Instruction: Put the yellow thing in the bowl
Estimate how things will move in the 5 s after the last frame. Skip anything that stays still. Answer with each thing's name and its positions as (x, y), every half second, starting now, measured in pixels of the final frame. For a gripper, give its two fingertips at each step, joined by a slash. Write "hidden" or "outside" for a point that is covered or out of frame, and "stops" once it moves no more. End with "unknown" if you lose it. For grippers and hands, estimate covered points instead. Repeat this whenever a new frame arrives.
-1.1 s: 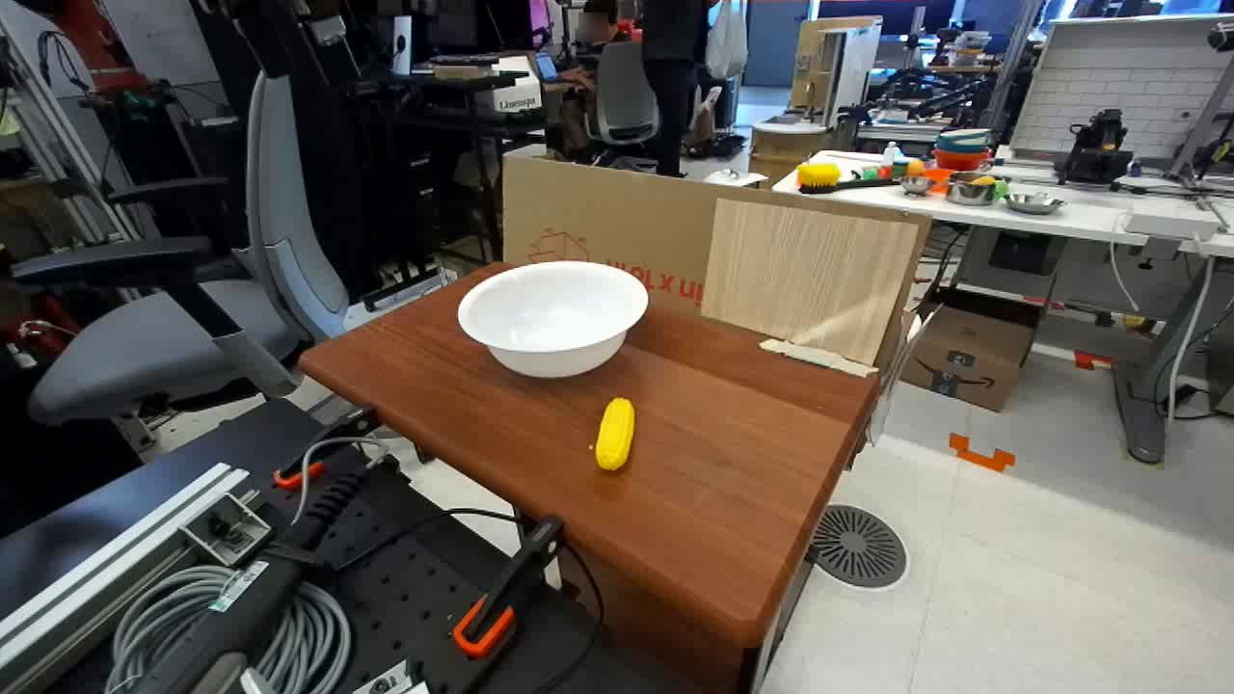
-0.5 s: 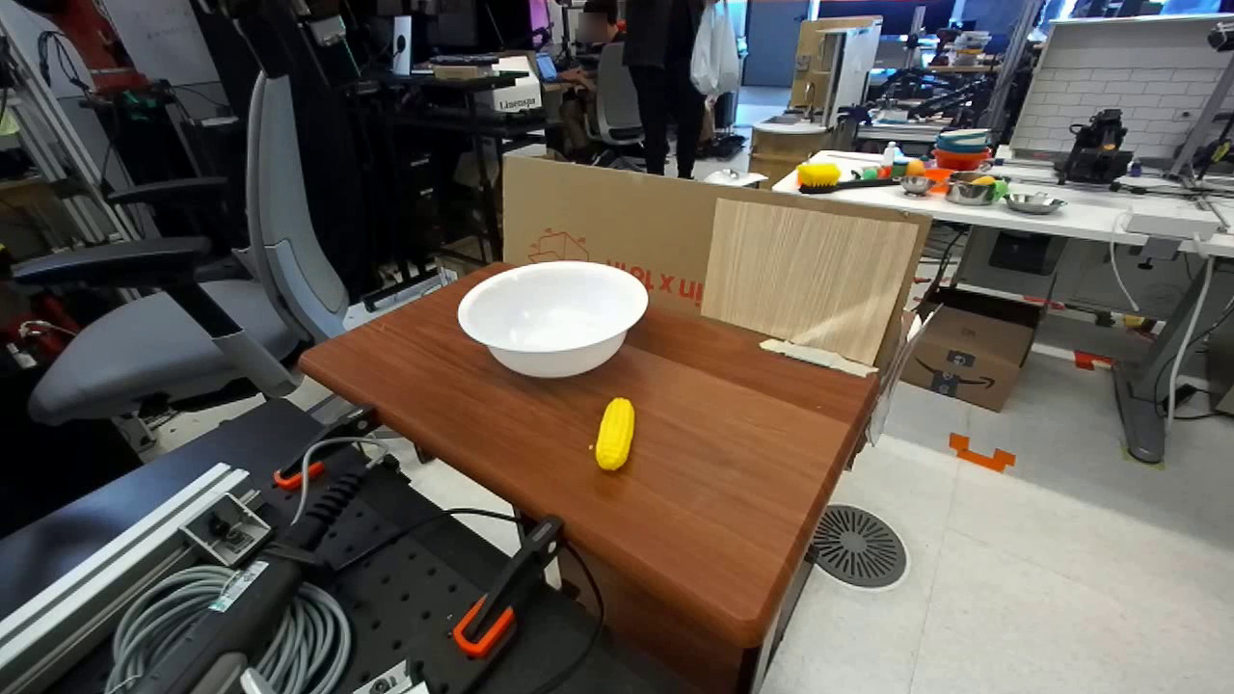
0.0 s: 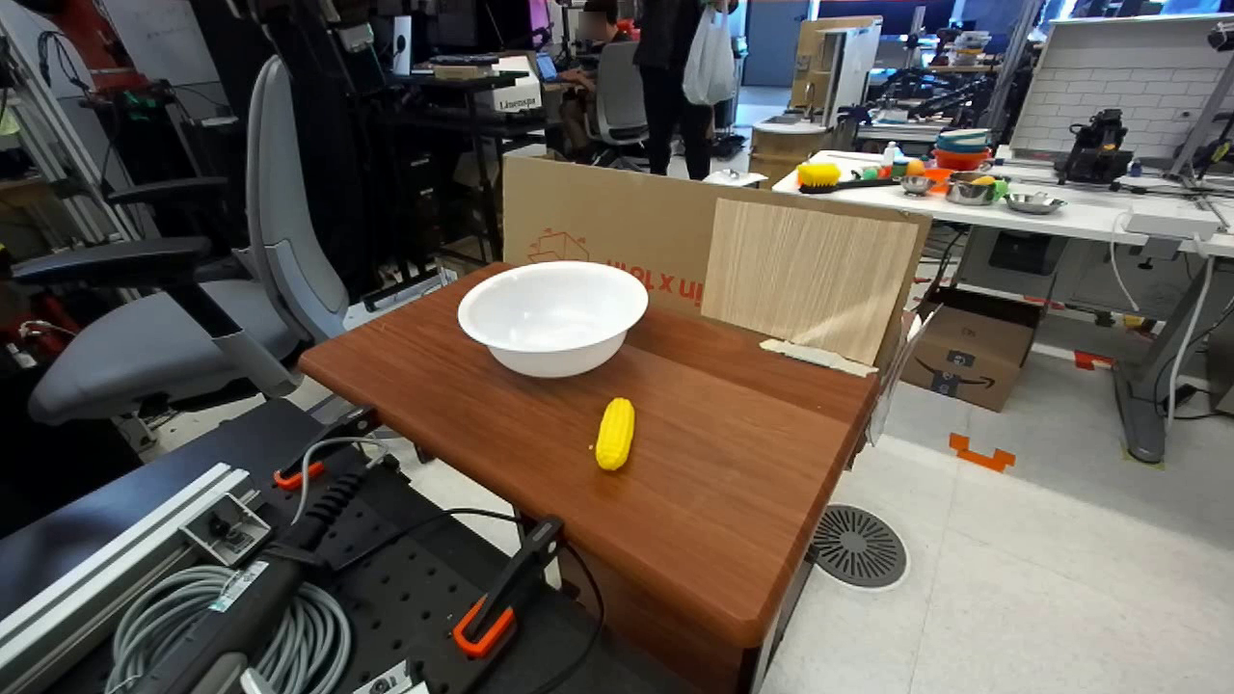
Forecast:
gripper: (371, 88)/(313, 79) (508, 142)/(446, 127) (575, 210)/(503, 192) (581, 219)/(485, 204) (601, 266)/(484, 250) (632, 249)/(519, 239) (656, 316)/(540, 312) (685, 326)/(582, 315) (683, 374)/(585, 360) (679, 402)/(584, 385) (684, 423)/(591, 404)

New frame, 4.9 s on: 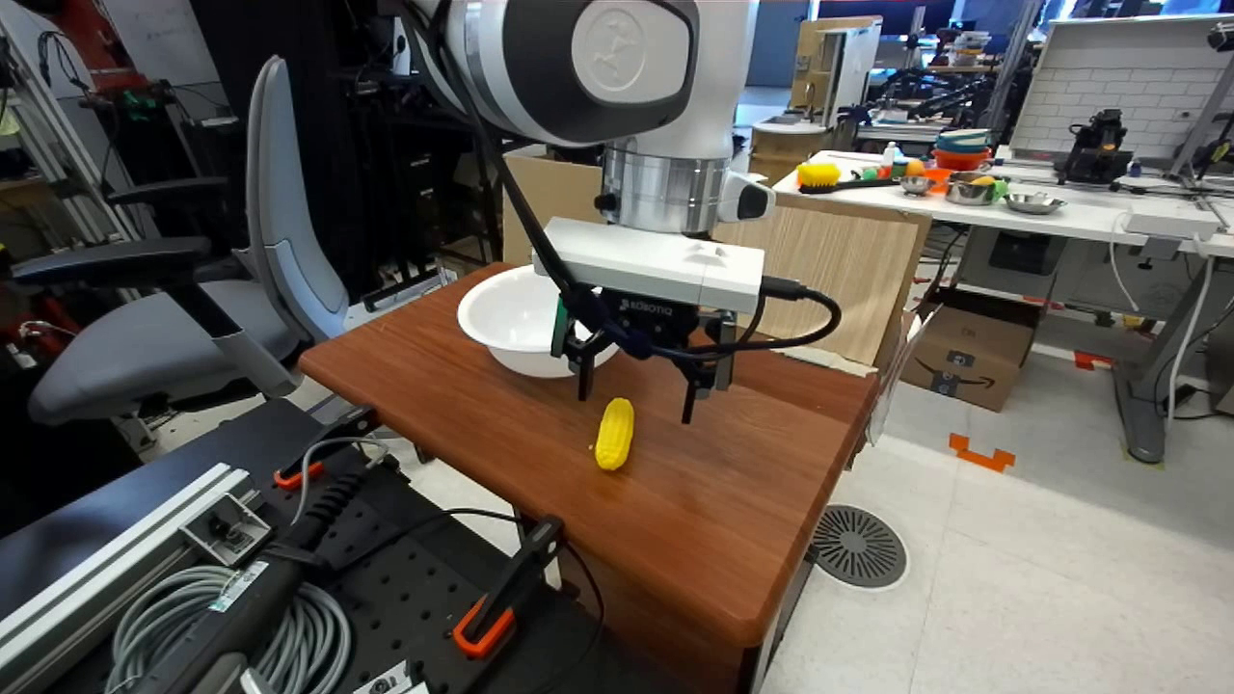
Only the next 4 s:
yellow toy corn cob: (615, 434) (616, 434) (627, 436) (622, 402) (576, 288) (549, 227) (548, 229) (567, 277) (586, 324)
gripper: (682, 418)/(589, 399) (688, 440)/(595, 423) (671, 448)/(610, 438) (649, 437)/(620, 432) (594, 283)/(566, 280) (556, 220)/(528, 218) (564, 238)/(537, 234) (586, 297)/(562, 292) (605, 305)/(564, 295)

